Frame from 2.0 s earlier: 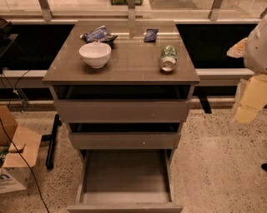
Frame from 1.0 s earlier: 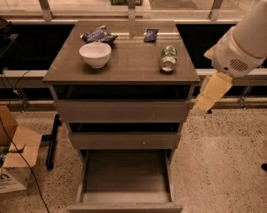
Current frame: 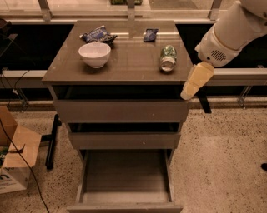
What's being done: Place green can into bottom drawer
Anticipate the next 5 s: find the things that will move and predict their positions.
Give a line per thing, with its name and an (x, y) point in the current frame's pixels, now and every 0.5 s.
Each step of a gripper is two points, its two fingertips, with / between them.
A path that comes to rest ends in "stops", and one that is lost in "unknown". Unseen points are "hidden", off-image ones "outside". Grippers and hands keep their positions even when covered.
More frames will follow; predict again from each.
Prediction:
robot gripper: (184, 97)/(185, 89) (175, 89)/(176, 81) (165, 78)/(166, 71) (163, 73)/(164, 66) (160, 69)/(162, 63) (157, 67)/(160, 60) (154, 67)/(159, 59) (152, 68)/(160, 57) (150, 69)/(161, 55) (149, 70)/(161, 54) (151, 67)/(159, 58)

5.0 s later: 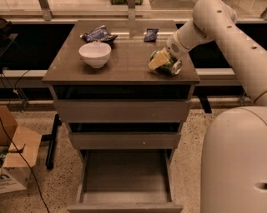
green can: (166, 63) (163, 62) (156, 58) (156, 74) (156, 91) (157, 109) (159, 129) (158, 130) (153, 136) (149, 145) (147, 154)
robot gripper: (151, 67)/(159, 58) (148, 65)/(155, 56) (142, 63)/(149, 53) (142, 81)/(147, 69) (141, 100)/(145, 85) (142, 118)/(145, 103) (145, 136)/(148, 122) (144, 138)/(146, 123) (139, 143)/(142, 130) (137, 152)/(140, 140) (135, 160)/(139, 148)

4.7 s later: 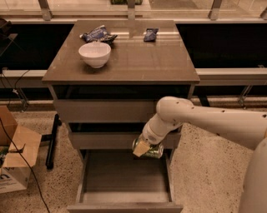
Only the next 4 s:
green can: (148, 149) (147, 157) (146, 165) (144, 167) (140, 171) (138, 178) (133, 184) (132, 189) (131, 191)
robot gripper: (136, 155)/(139, 143) (135, 162)/(139, 151) (134, 170)/(138, 160) (133, 171)/(137, 161) (129, 174)/(133, 165) (127, 180)/(131, 172) (124, 186)/(128, 178) (123, 189)/(129, 181) (121, 191)/(129, 181)

